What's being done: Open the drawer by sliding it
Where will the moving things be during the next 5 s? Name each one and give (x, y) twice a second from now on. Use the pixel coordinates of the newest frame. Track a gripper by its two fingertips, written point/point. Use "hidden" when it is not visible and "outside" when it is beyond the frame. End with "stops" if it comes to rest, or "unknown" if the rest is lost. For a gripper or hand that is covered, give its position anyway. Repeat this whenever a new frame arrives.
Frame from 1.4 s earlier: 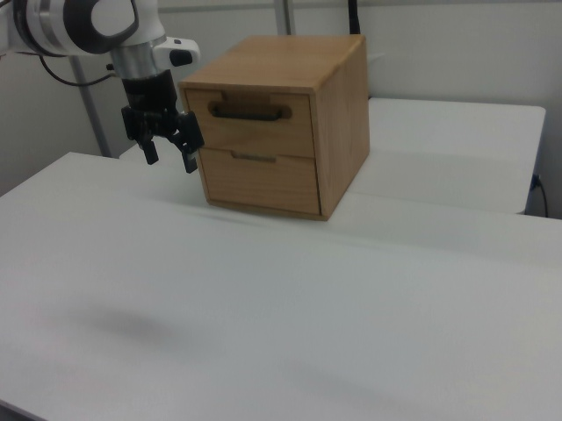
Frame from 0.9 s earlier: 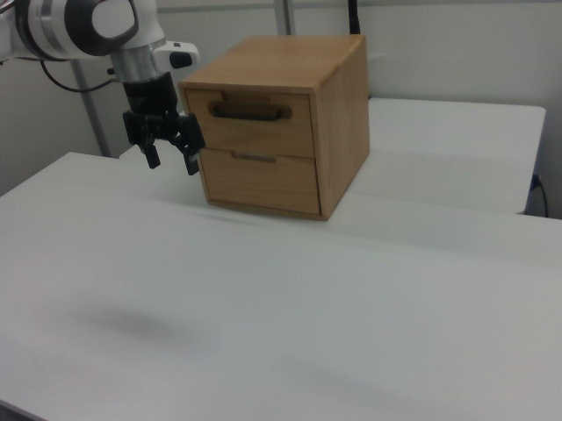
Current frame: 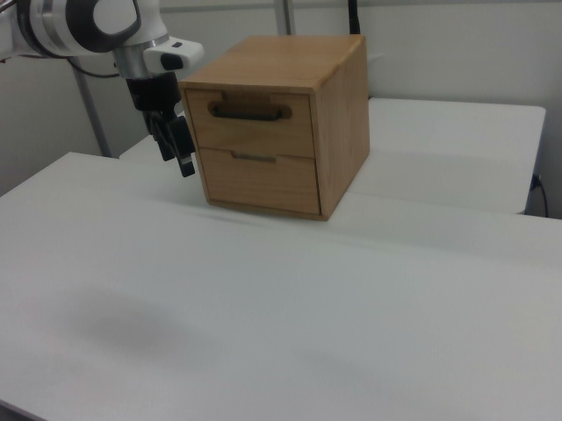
wooden drawer with black handle: (254, 120) (254, 120) (254, 120) (254, 120) (254, 120) (253, 122) (250, 125) (244, 133) (234, 144) (229, 150) (228, 151)
gripper: (190, 174)/(172, 160) (191, 166)/(193, 139) (214, 152)/(226, 118) (227, 133)/(237, 98) (241, 129)/(247, 103) (242, 119)/(243, 113) (240, 120)/(241, 114) (218, 140)/(220, 133) (198, 160)/(200, 153) (196, 160)/(204, 141) (174, 143)/(195, 102)

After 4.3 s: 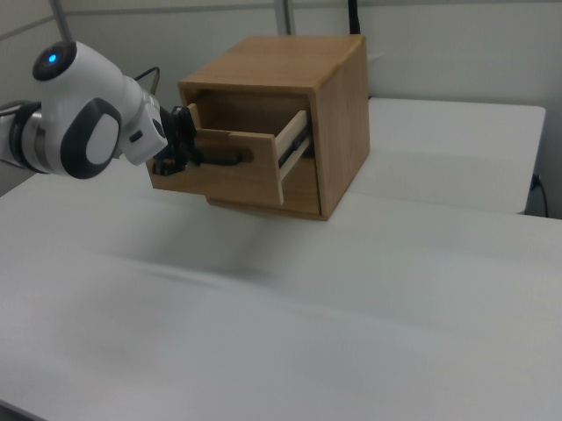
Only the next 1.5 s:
gripper: (197, 162)/(200, 155) (186, 152)/(204, 115) (165, 141)/(180, 103) (160, 172)/(149, 149)

